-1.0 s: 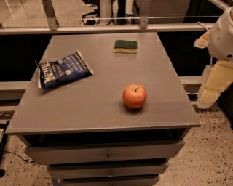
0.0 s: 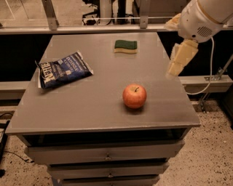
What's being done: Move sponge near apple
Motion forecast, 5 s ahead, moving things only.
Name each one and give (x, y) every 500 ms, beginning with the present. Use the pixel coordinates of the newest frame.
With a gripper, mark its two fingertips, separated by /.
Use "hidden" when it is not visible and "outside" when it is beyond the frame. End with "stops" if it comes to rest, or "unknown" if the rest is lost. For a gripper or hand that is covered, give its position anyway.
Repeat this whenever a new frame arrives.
robot gripper: (170, 77)/(166, 26) (159, 71)/(159, 24) (149, 66)/(152, 23) (140, 63)/(150, 23) (132, 56)/(151, 23) (127, 54)/(149, 27) (124, 54)/(146, 32) (123, 54)/(141, 36) (125, 50)/(135, 40) (126, 48)/(136, 38) (129, 46)/(138, 36)

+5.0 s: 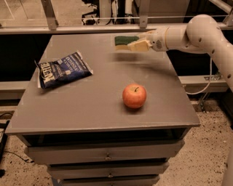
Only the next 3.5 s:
green and yellow sponge: (127, 43) (136, 55) (147, 68) (152, 77) (154, 81) stops
robot gripper: (129, 46)/(138, 36) (139, 58)/(146, 46) (151, 70)/(156, 56) (158, 79)/(159, 64) (160, 84)/(160, 68) (162, 86)/(161, 66) (169, 91)/(165, 57) (166, 79)/(166, 43)

